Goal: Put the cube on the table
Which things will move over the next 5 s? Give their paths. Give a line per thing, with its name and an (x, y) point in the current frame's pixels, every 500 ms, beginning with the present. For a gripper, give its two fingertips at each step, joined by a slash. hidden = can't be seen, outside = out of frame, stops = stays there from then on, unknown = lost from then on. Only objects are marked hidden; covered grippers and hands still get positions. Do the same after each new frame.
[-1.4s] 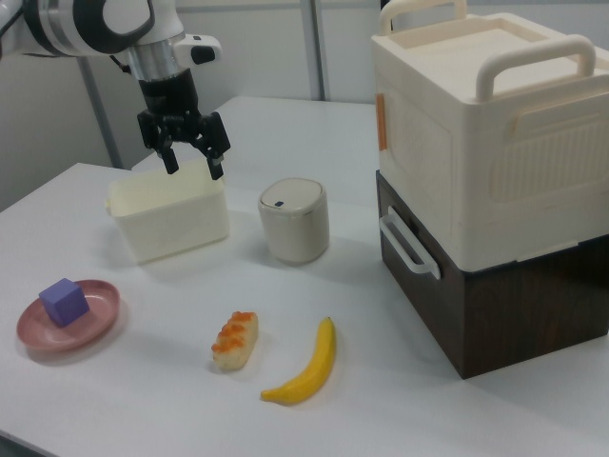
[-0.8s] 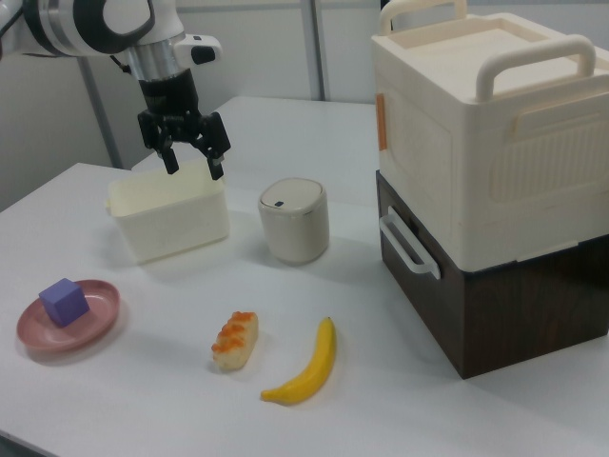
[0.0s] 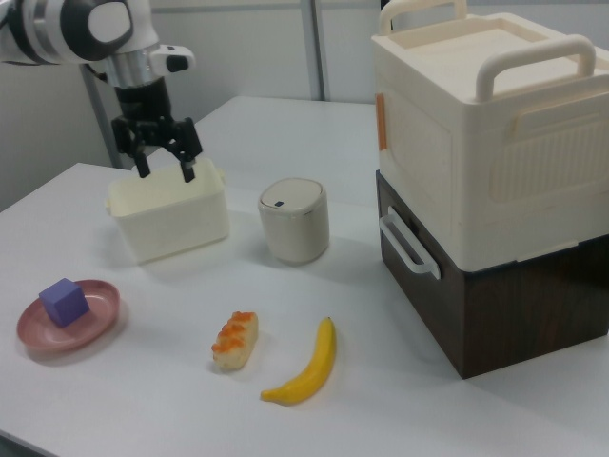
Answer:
purple cube: (64, 303) (64, 303) (64, 303) (64, 303) (64, 303) (64, 303) (64, 303) (83, 291) (104, 278) (147, 279) (203, 289)
gripper: (192, 181)/(152, 178) (138, 197)/(101, 189) (100, 236)/(71, 226) (85, 277)/(56, 269) (85, 288)/(56, 280) (81, 295)/(52, 287) (79, 303)/(51, 296) (73, 305)/(56, 300) (92, 279)/(73, 274) (174, 276)/(154, 272) (221, 280)/(187, 275)

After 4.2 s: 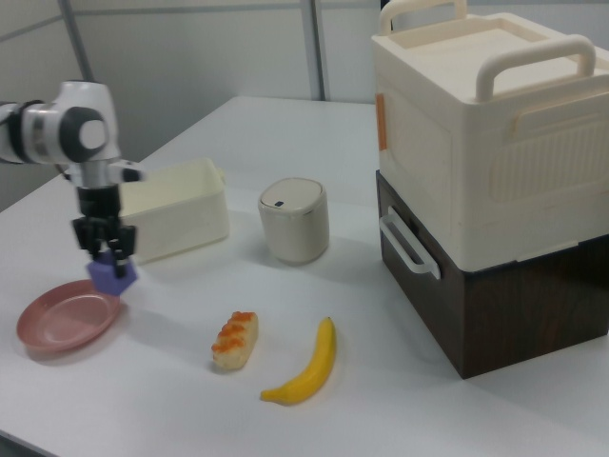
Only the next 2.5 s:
purple cube: (112, 273) (169, 283) (225, 293) (240, 295) stops
gripper: (123, 278)/(104, 273) (197, 280)/(177, 276) (225, 270)/(191, 265) (209, 210)/(173, 206) (200, 189)/(162, 184) (198, 186)/(159, 181)

